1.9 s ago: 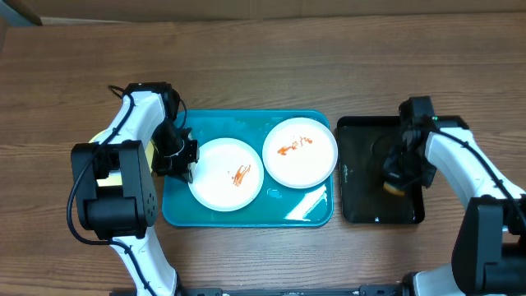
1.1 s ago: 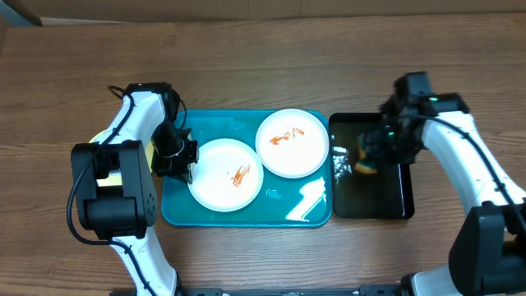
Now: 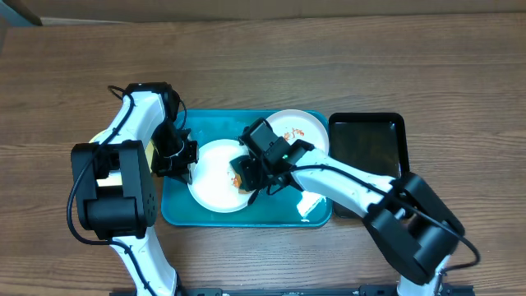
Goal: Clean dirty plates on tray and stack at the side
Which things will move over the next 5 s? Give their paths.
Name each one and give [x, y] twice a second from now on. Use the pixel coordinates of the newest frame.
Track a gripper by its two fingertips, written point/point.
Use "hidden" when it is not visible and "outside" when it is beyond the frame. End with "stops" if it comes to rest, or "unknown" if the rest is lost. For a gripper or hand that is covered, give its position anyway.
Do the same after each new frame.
white plate with sauce smear: [225, 176] [227, 177] [230, 181] [233, 185] [235, 177] [234, 179] [234, 178] [234, 179] [238, 173] [263, 153] [254, 170]
white plate with sauce squiggle: [293, 144] [292, 139] [292, 131] [291, 123] [291, 123] [291, 123] [291, 123] [292, 123] [292, 121] [305, 93] [308, 86]
yellow and green sponge: [242, 175] [240, 179] [236, 190] [233, 201] [250, 187] [256, 198] [252, 194] [245, 181] [245, 185] [264, 168] [256, 185]
robot's left gripper: [191, 183]/[191, 183] [196, 183]/[196, 183] [199, 184]/[200, 184] [198, 184]/[198, 184] [198, 184]/[198, 184] [198, 184]/[198, 184] [197, 184]/[197, 184] [197, 184]/[197, 184] [197, 184]/[197, 184] [197, 184]/[197, 184] [210, 178]/[218, 176]
robot's right gripper: [248, 178]/[248, 178] [240, 176]/[240, 176] [263, 185]/[264, 185] [239, 209]/[239, 209] [260, 183]/[260, 183] [263, 198]/[263, 198] [253, 197]/[253, 197] [251, 180]/[251, 180] [244, 193]/[245, 193] [275, 163]/[275, 163] [255, 194]/[255, 194]

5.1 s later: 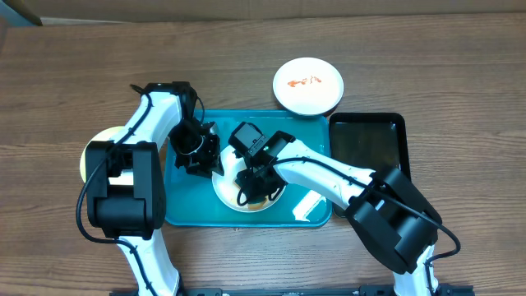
white plate with sauce smear: [250, 176] [256, 171] [257, 172] [259, 174] [259, 176] [256, 176] [258, 172] [248, 168] [221, 136] [220, 120] [224, 120]
yellow and green sponge: [252, 191] [258, 187] [259, 187] [272, 177] [276, 174] [255, 193] [269, 179] [313, 146] [357, 152] [360, 161] [360, 161]
robot's left gripper: [213, 177]/[223, 174] [220, 174]/[230, 174] [223, 178]/[226, 178] [226, 179]/[226, 178] [223, 180]/[224, 180] [222, 181]/[222, 181] [224, 180]/[224, 180] [216, 175]/[216, 175] [187, 137]/[187, 137] [207, 120]/[207, 120] [207, 116]/[208, 116]
robot's right gripper: [257, 193]/[257, 193] [263, 190]/[263, 190] [263, 191]/[263, 191] [271, 184]/[271, 184] [279, 173]/[279, 173] [257, 203]/[257, 203] [272, 187]/[272, 187] [324, 146]/[324, 146] [366, 160]/[366, 160] stops

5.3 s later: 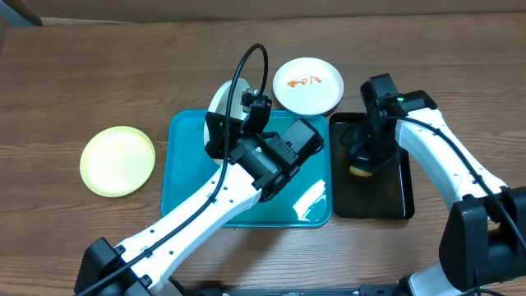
white plate with sauce smear: [226, 121] [158, 138] [117, 153] [118, 160] stops
yellow and green sponge: [360, 161] [360, 162] [360, 163] [362, 155] [367, 152] [370, 156] [368, 151] [363, 163] [362, 167] stops
robot's left gripper: [207, 116]/[208, 116] [126, 142]/[126, 142] [77, 170]/[77, 170] [87, 174]/[114, 148] [178, 136]/[217, 134] [189, 137]/[229, 139] [195, 124]/[233, 125] [221, 88]/[258, 88] [258, 84]/[291, 87] [270, 93]/[297, 96] [274, 93]/[288, 94]
robot's right gripper: [366, 162]/[366, 162] [366, 163]/[366, 163] [366, 164]/[366, 164] [361, 160]/[361, 160] [374, 143]/[374, 143] [371, 162]/[371, 162] [375, 147]/[375, 147] [365, 171]/[365, 171] [364, 172]/[367, 172] stops

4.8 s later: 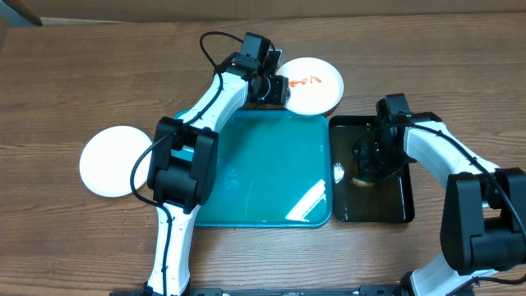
white plate with sauce squiggle: [308, 86] [308, 94] [308, 108] [283, 114] [266, 135] [269, 148] [268, 150] stops
yellow and green sponge: [362, 169] [362, 170] [362, 170] [362, 171] [362, 172] [362, 173] [362, 173] [364, 154] [362, 178] [357, 151] [360, 141]
black water tray: [372, 169] [372, 170] [372, 171] [372, 171] [372, 172] [372, 173] [372, 173] [373, 183] [372, 180] [368, 158] [368, 159]
robot's left gripper: [273, 93]/[289, 94] [276, 95]/[284, 96] [278, 102]/[278, 102] [251, 107]/[252, 107] [230, 133]/[230, 133] [237, 133]/[237, 133] [237, 134]/[237, 134] stops
robot's right gripper: [364, 175]/[366, 175] [365, 175]/[366, 175] [365, 176]/[366, 176] [365, 176]/[366, 176] [365, 178]/[366, 178] [365, 178]/[366, 178] [365, 178]/[365, 178] [368, 159]/[369, 159] [365, 182]/[365, 182] [363, 174]/[363, 174] [364, 146]/[364, 146]

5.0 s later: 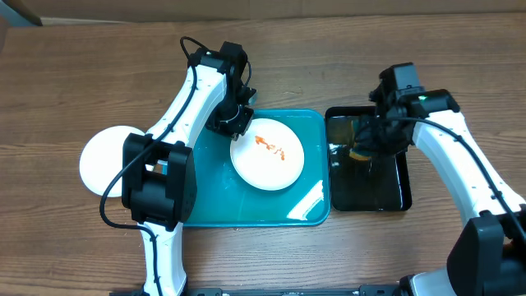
white plate with sauce squiggle: [267, 155] [267, 155] [268, 155] [275, 162] stops
yellow and green sponge: [360, 141] [359, 147] [344, 148] [282, 148] [268, 152] [269, 153] [285, 149] [297, 138] [300, 155] [300, 163] [300, 164]
robot's left gripper: [236, 138]/[236, 138] [236, 138]/[236, 138] [237, 139]/[237, 139] [245, 144]/[245, 144] stops
robot's right gripper: [364, 146]/[364, 146] [362, 151]/[363, 151] [347, 152]/[347, 152] [283, 154]/[283, 154] [269, 153]/[269, 153] [273, 157]/[273, 157] [297, 169]/[297, 169] [301, 144]/[301, 144] [307, 161]/[307, 161] [304, 168]/[304, 168] [292, 174]/[292, 174]

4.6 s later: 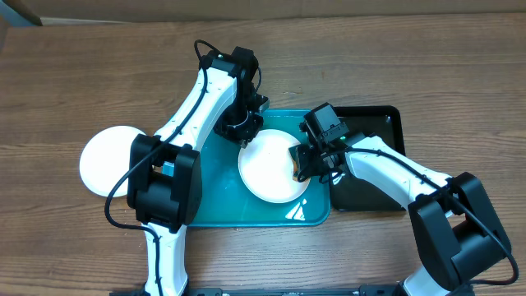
white plate with sauce squiggle: [275, 166] [277, 164] [279, 163] [288, 170] [289, 168] [289, 166] [288, 168] [284, 168] [275, 168] [268, 167] [262, 168]
yellow and green sponge: [300, 164] [300, 164] [301, 164] [312, 170] [316, 169] [317, 166] [314, 163] [302, 162] [292, 167] [289, 169] [299, 162]
robot's left gripper: [245, 145]/[245, 145] [245, 146]/[245, 146] [246, 146]/[246, 146] [240, 150]/[240, 150] [235, 145]/[248, 146] [243, 149]/[258, 150] [256, 168]/[256, 168] [250, 168]/[250, 168] [237, 167]/[237, 167] [230, 163]/[230, 163] [228, 165]/[228, 165]
robot's right gripper: [303, 168]/[303, 168] [290, 175]/[290, 175] [306, 168]/[306, 168] [319, 175]/[319, 175] [323, 171]/[323, 171] [323, 171]/[323, 171] [323, 170]/[323, 170] [304, 165]/[304, 165] [296, 169]/[296, 169] [295, 173]/[295, 173] [305, 164]/[305, 164]

